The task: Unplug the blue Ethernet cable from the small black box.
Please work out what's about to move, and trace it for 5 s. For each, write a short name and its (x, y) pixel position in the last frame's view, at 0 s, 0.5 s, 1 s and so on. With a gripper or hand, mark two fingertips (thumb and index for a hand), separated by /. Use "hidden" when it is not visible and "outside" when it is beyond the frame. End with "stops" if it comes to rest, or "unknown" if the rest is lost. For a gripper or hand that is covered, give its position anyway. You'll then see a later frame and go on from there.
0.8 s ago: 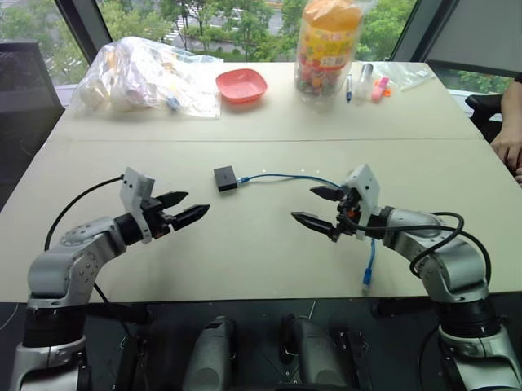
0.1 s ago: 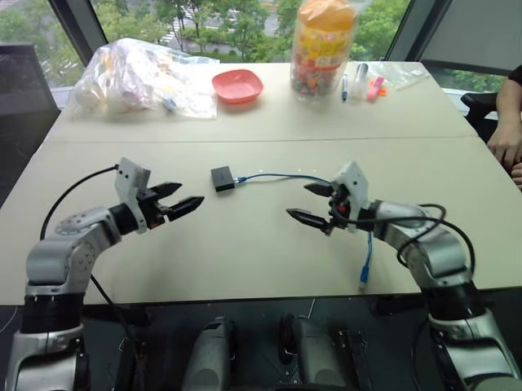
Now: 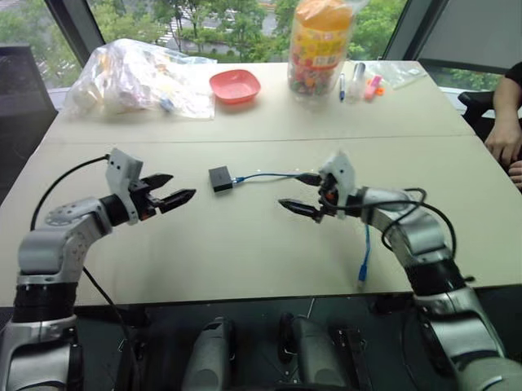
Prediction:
small black box: (222, 178) (222, 178) (229, 157) (231, 132) (231, 128) (226, 132) (219, 125) (228, 131) (237, 136) (237, 139) (233, 149)
blue Ethernet cable: (323, 205) (323, 205) (328, 197) (329, 180) (329, 174) (321, 173) (324, 165) (329, 169) (334, 173) (333, 173) (362, 180)
left gripper: (197, 190)/(174, 176) (186, 217)/(164, 200) (179, 195)/(156, 182) (211, 150)/(199, 142) (242, 122)/(236, 117) (241, 118)/(234, 113) (232, 104)/(223, 100) (242, 109)/(232, 105) (251, 115)/(241, 110) (251, 119)/(241, 114) (248, 133)/(240, 128)
right gripper: (278, 200)/(294, 177) (241, 188)/(256, 169) (252, 164)/(257, 156) (260, 135)/(261, 130) (262, 128)/(263, 123) (265, 154)/(272, 129) (263, 126)/(268, 129) (259, 128)/(264, 129) (254, 131)/(259, 129) (250, 132)/(255, 130) (286, 132)/(291, 130)
human hand on the left: (515, 158)/(506, 165) (513, 155)/(504, 161) (514, 154)/(504, 160) (516, 156)/(506, 160) outside outside outside outside (520, 166)/(514, 172) stops
human hand on the right: (511, 165)/(508, 172) (509, 162)/(506, 169) (507, 163)/(504, 169) (505, 163)/(501, 169) (501, 162)/(501, 170) (500, 163)/(503, 171) (500, 165)/(504, 173) outside outside outside outside

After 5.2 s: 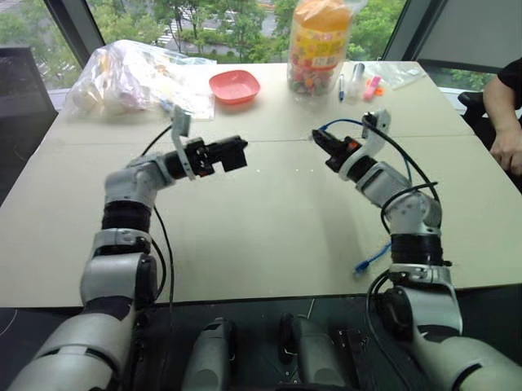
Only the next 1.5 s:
small black box: (232, 156) (258, 159) (265, 178) (261, 182)
blue Ethernet cable: (381, 184) (387, 207) stops
left gripper: (248, 143)/(241, 137) (277, 152)/(268, 146) (281, 174)/(270, 163) (262, 176)/(247, 152)
right gripper: (312, 132)/(316, 129) (310, 154)/(329, 156) (297, 179)/(321, 173) (307, 188)/(332, 176)

